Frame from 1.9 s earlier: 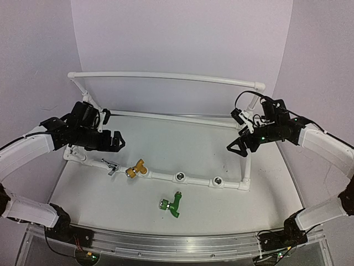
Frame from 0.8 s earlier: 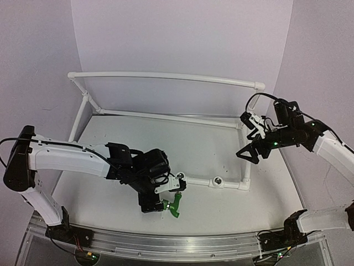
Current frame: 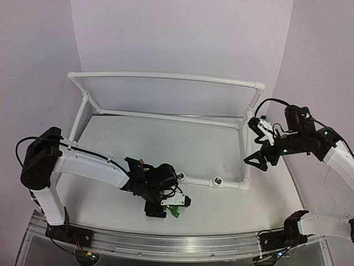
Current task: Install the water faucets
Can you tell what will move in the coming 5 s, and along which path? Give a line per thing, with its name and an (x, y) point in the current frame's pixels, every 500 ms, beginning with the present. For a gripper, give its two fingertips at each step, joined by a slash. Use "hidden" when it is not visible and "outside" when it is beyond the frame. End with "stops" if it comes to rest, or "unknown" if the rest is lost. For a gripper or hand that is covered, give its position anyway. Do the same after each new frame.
green faucet: (171, 205) (177, 207) (187, 174) (196, 149) (196, 151) (194, 152) (192, 151) (190, 145) (188, 124) (183, 124) (181, 128)
left gripper: (164, 217)/(166, 203) (168, 213)/(171, 205) (180, 183)/(182, 177) (190, 160)/(193, 156) (190, 161)/(193, 157) (188, 162)/(191, 157) (184, 161)/(187, 156) (177, 160)/(178, 151) (172, 167)/(174, 144) (172, 165)/(173, 140) (175, 157)/(175, 140)
right gripper: (243, 160)/(246, 163) (245, 162)/(248, 166) (249, 153)/(249, 137) (236, 151)/(230, 119) (209, 161)/(201, 135) (202, 161)/(194, 138) (199, 158)/(194, 140) (198, 149)/(197, 139) (197, 132)/(198, 119) (193, 133)/(195, 119) (191, 137)/(192, 123)

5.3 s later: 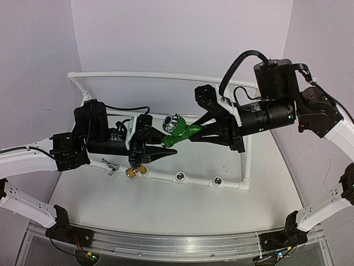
green faucet: (180, 131) (183, 132) (186, 133) (184, 139) (180, 152) (176, 167) (174, 172) (189, 153) (207, 134) (228, 135) (231, 133)
left gripper: (178, 152)/(176, 140) (180, 152)/(178, 143) (183, 154)/(181, 143) (170, 144)/(168, 135) (142, 125)/(139, 122) (118, 122)/(115, 118) (116, 130)/(113, 126) (135, 150)/(135, 146) (155, 172)/(158, 168) (166, 192)/(170, 185) (176, 185)/(179, 180)
right gripper: (189, 140)/(190, 126) (187, 144)/(190, 128) (184, 147)/(189, 132) (186, 149)/(189, 139) (186, 159)/(186, 153) (176, 172)/(179, 166) (171, 179)/(175, 172) (188, 160)/(191, 155) (208, 142)/(210, 138) (227, 142)/(229, 138) (230, 140)/(232, 136)

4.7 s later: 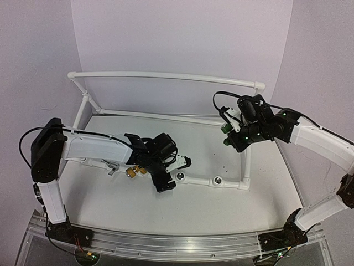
green faucet: (229, 134) (232, 132) (235, 130) (232, 125) (219, 130) (195, 150) (190, 154) (191, 156) stops
white pipe frame: (165, 129) (165, 126) (165, 122) stops
left gripper: (172, 189)/(176, 183) (179, 182)/(182, 176) (187, 174)/(190, 168) (193, 167)/(196, 162) (180, 150)/(182, 146) (147, 125)/(147, 122) (143, 126)/(143, 122) (139, 124)/(139, 121) stops
right gripper: (228, 141)/(230, 137) (232, 139)/(234, 135) (234, 137)/(236, 133) (232, 132)/(233, 128) (219, 137)/(221, 133) (196, 156)/(199, 151) (191, 161)/(193, 155) (189, 163)/(192, 158) stops

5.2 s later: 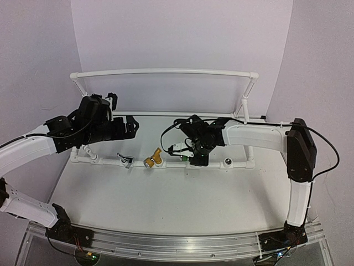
green faucet: (191, 158) (190, 157) (191, 156) (192, 155) (192, 154) (193, 153) (194, 152) stops
left gripper: (138, 126)/(138, 123) (138, 126)/(138, 122) (137, 125)/(137, 121) (137, 124)/(137, 121) (136, 123)/(136, 120) (134, 122)/(134, 119) (134, 121)/(133, 118) (134, 120)/(133, 117) (133, 119)/(133, 116) (136, 120)/(135, 117) (149, 124)/(149, 121)
right gripper: (190, 164)/(192, 158) (189, 163)/(192, 158) (190, 162)/(193, 157) (192, 162)/(195, 156) (192, 161)/(195, 156) (192, 159)/(196, 155) (192, 159)/(198, 155) (192, 160)/(200, 155) (192, 160)/(202, 155) (191, 162)/(198, 153) (200, 152)/(199, 143)

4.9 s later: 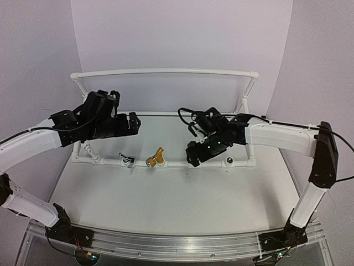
green faucet: (195, 151) (195, 151) (195, 151) (195, 152) (193, 155) (191, 159) (187, 163) stops
white pipe frame: (165, 119) (165, 119) (165, 119) (165, 119) (165, 120) (165, 123) (167, 126) stops
left gripper: (141, 124)/(140, 121) (169, 127)/(169, 124) (181, 135)/(181, 131) (181, 135)/(181, 130) (177, 139)/(178, 134) (174, 149)/(182, 143) (167, 164)/(194, 155) (166, 174)/(200, 162) (168, 176)/(199, 164) (171, 175)/(197, 166) (172, 173)/(195, 167)
right gripper: (188, 161)/(188, 150) (228, 134)/(227, 131) (247, 134)/(246, 131) (241, 134)/(241, 131) (244, 138)/(243, 135) (245, 142)/(245, 140) (245, 148)/(245, 145) stops

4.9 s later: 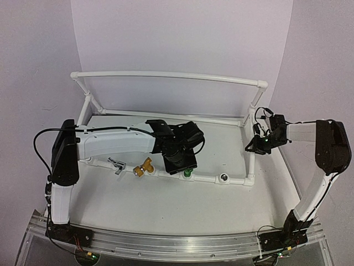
green faucet: (185, 165) (186, 165) (187, 165) (188, 165) (189, 165) (191, 165) (192, 167) stops
left gripper: (171, 174)/(196, 166) (175, 171)/(193, 169) (177, 169)/(192, 172) (180, 168)/(191, 173) (181, 167)/(190, 174) (181, 165)/(192, 176) (188, 162)/(191, 174) (190, 161)/(186, 173) (181, 168)/(176, 175) (183, 170)/(179, 178) (185, 172)/(181, 180)
right gripper: (246, 150)/(246, 147) (246, 150)/(246, 147) (246, 151)/(246, 148) (245, 151)/(245, 148) (245, 151)/(245, 148) (245, 152)/(245, 149) (243, 152)/(242, 149) (241, 151)/(239, 148) (234, 152)/(233, 149) (213, 156)/(211, 153) (198, 161)/(196, 158)

